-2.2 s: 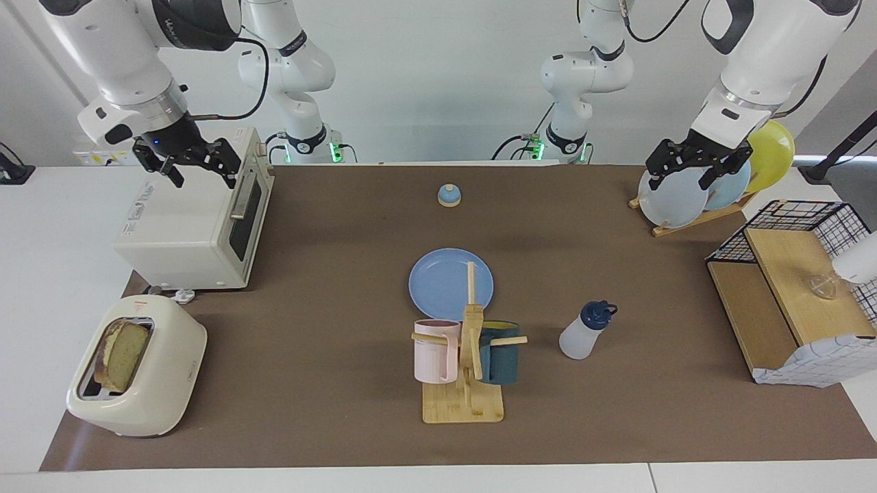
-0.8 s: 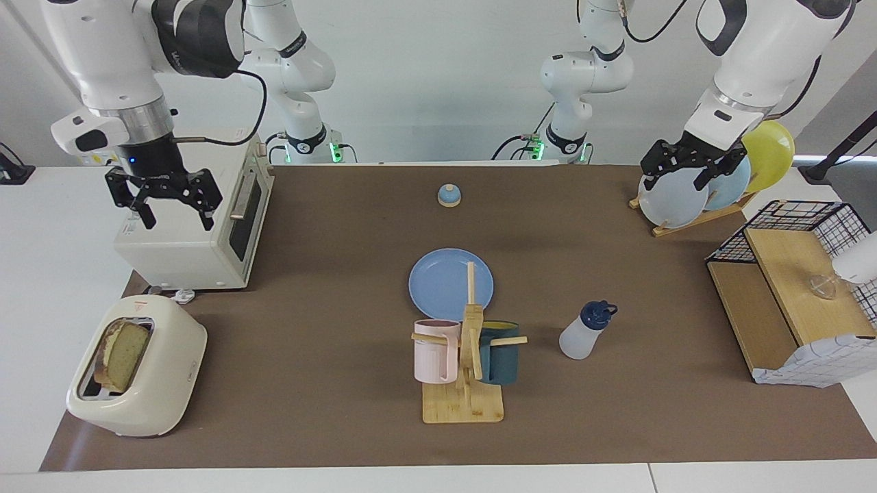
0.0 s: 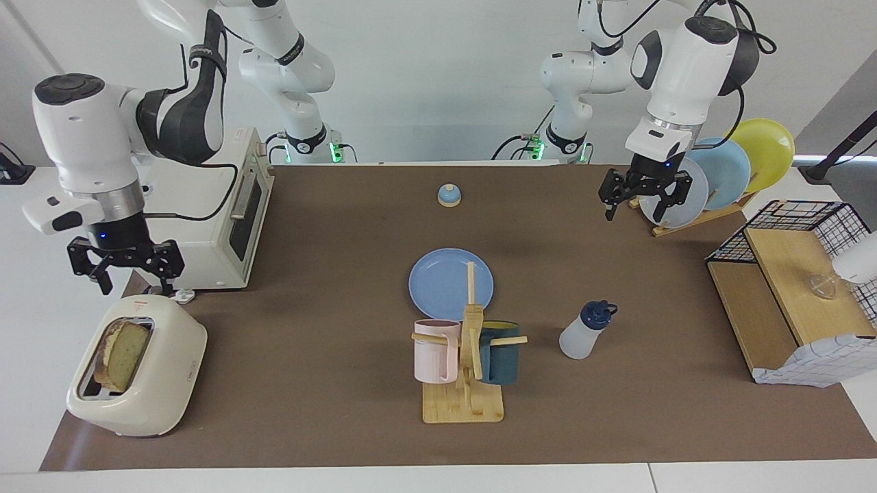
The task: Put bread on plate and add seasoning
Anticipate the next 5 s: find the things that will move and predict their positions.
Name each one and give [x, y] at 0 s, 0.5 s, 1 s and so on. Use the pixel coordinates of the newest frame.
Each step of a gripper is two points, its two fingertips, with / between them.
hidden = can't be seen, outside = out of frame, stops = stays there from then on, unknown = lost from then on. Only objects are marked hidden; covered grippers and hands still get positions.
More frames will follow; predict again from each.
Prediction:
slice of bread: [122, 359] [122, 359] [122, 359] [122, 359] [113, 350] [142, 313] [286, 239] [378, 225] [431, 233] [461, 251] [465, 260]
robot's left gripper: [615, 218]/[660, 218] [592, 234]/[634, 234] [586, 244]/[627, 246] [570, 259]/[610, 263] [562, 282]/[600, 285] [552, 291]/[589, 296] [561, 310]/[599, 312] [562, 320]/[601, 320] [562, 333]/[602, 332] [566, 340]/[606, 339] [564, 344]/[604, 342]
robot's right gripper: [110, 293]/[166, 294] [104, 315]/[157, 316] [99, 325]/[141, 326] [117, 329]/[125, 329] [100, 320]/[105, 319] [157, 256]/[162, 255] [289, 202]/[293, 202] [372, 196]/[375, 196] [433, 199]/[436, 199] [458, 227]/[461, 226] [464, 233]/[467, 232]

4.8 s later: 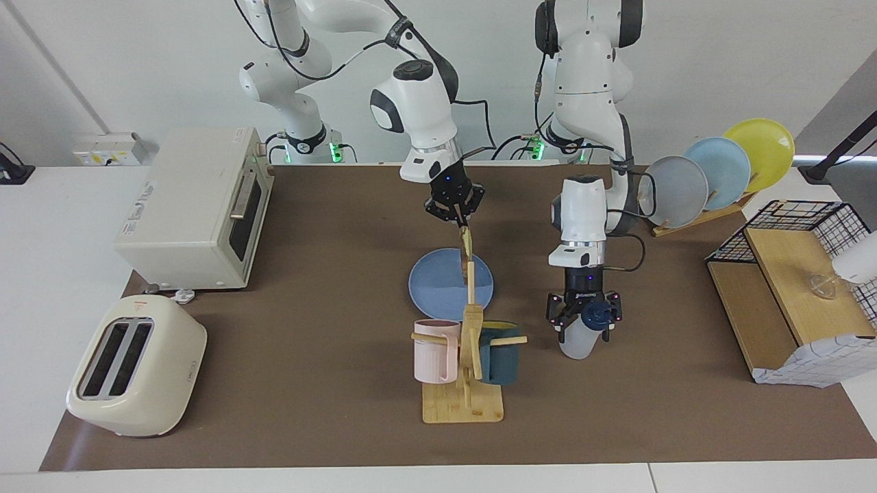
slice of bread: [466, 257] [463, 265] [459, 274] [458, 275] [455, 277] [444, 282] stops
seasoning bottle with blue cap: [585, 331] [586, 332] [587, 333] [591, 335] [597, 337] [609, 350] [619, 356] [634, 353] [640, 321] [642, 280] [624, 236]
robot's left gripper: [565, 343]/[605, 341] [566, 345]/[606, 343] [569, 347]/[606, 344] [577, 350]/[600, 349] [586, 354]/[607, 353] [594, 366]/[615, 364] [606, 374]/[628, 371] [619, 367]/[642, 365] [620, 339]/[645, 339] [620, 288]/[646, 293] [611, 238]/[634, 248]
robot's right gripper: [463, 231]/[466, 230] [457, 239]/[460, 238] [454, 250]/[457, 249] [454, 250]/[457, 249] [444, 254]/[446, 253] [422, 262]/[426, 262] [422, 257]/[430, 255] [409, 254]/[445, 249] [408, 241]/[448, 237] [395, 224]/[437, 222] [393, 176]/[435, 171]

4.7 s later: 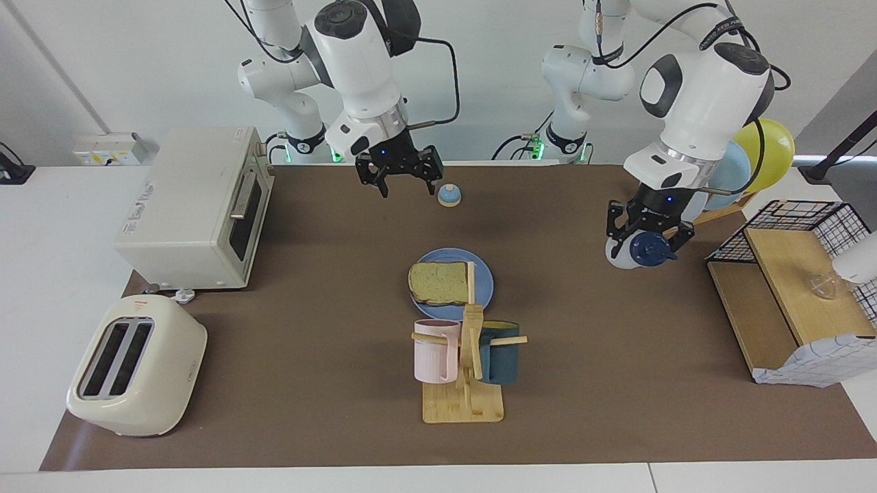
seasoning bottle with blue cap: [639, 249] [611, 225] [583, 201] [550, 179] [533, 172] [529, 170] stops
robot's left gripper: [618, 263]/[643, 270] [597, 224]/[618, 237] [572, 201]/[586, 217] [547, 180]/[554, 197] [530, 178]/[536, 195] [527, 170]/[533, 186] stops
robot's right gripper: [388, 195]/[431, 192] [391, 174]/[432, 168] [401, 164]/[442, 156] [408, 141]/[452, 128] [443, 126]/[484, 110] [483, 136]/[512, 123] [489, 136]/[513, 125] [491, 141]/[512, 131] [494, 145]/[512, 138] [497, 145]/[510, 139] [500, 144]/[505, 142]

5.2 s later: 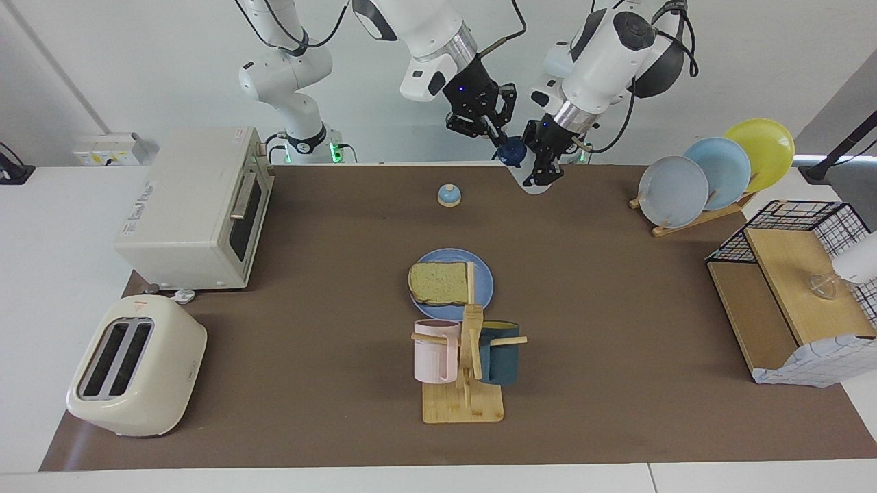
seasoning bottle with blue cap: [526, 164] [526, 166] [525, 167] [525, 169] [525, 170] [521, 167] [520, 166] [524, 172] [537, 190] [538, 218] [533, 236]
robot's left gripper: [521, 169]/[527, 185] [521, 169]/[527, 186] [519, 170]/[526, 186] [520, 171]/[527, 187] [520, 171]/[527, 187] [518, 168]/[524, 185] [518, 168]/[525, 184] [523, 170]/[530, 186] [538, 186]/[547, 202] [539, 215]/[549, 230] [536, 238]/[546, 253]
robot's right gripper: [499, 144]/[505, 142] [498, 148]/[503, 146] [494, 153]/[500, 151] [495, 156]/[500, 155] [492, 161]/[497, 159] [465, 180]/[470, 179] [438, 190]/[463, 182] [368, 204]/[413, 195] [268, 201]/[316, 197] [227, 185]/[277, 180] [216, 186]/[264, 182]

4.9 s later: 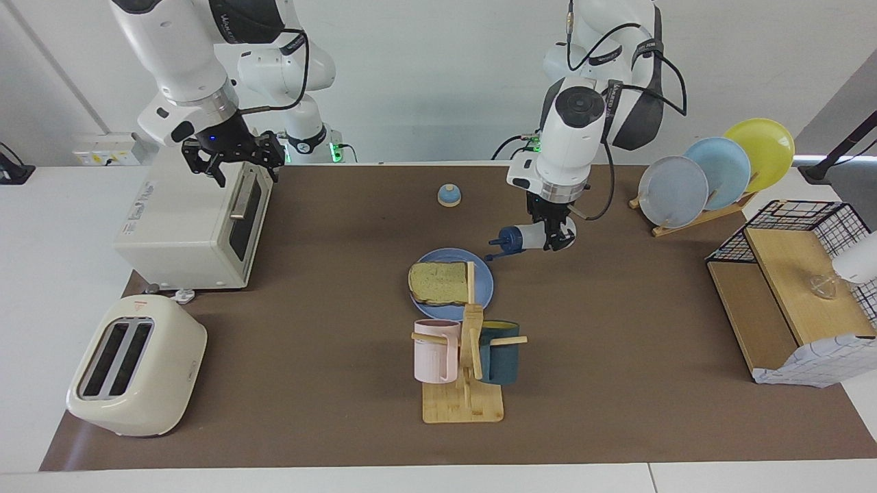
seasoning bottle with blue cap: [536, 237] [524, 235] [519, 236] [525, 237] [535, 240] [510, 221] [488, 203] [521, 225] [517, 229] [500, 219] [498, 216]
robot's left gripper: [538, 235]/[548, 250] [531, 237]/[540, 251] [524, 231]/[532, 244] [535, 235]/[541, 248] [548, 239]/[553, 252] [530, 225]/[533, 237] [497, 201]/[498, 212] [546, 231]/[551, 243] [550, 237]/[554, 249] [494, 205]/[494, 216] [517, 218]/[520, 230]
robot's right gripper: [221, 183]/[270, 180] [212, 188]/[261, 185] [206, 185]/[255, 182] [203, 184]/[253, 182] [203, 184]/[252, 182] stops

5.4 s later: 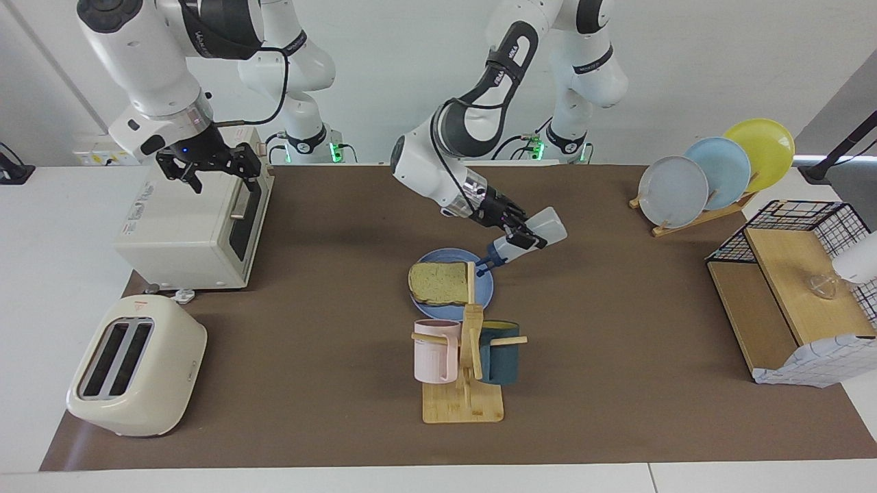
seasoning bottle with blue cap: [529, 234] [598, 260] [633, 254] [660, 255] [665, 270] [636, 279] [608, 288] [587, 306] [578, 317] stops
robot's left gripper: [555, 244]/[561, 256] [596, 261]/[610, 271] [619, 249]/[639, 258] [646, 259]/[673, 267] [647, 288]/[673, 292] [629, 290]/[653, 292] [590, 305]/[612, 307] [576, 317]/[597, 319] [564, 333]/[584, 335] stops

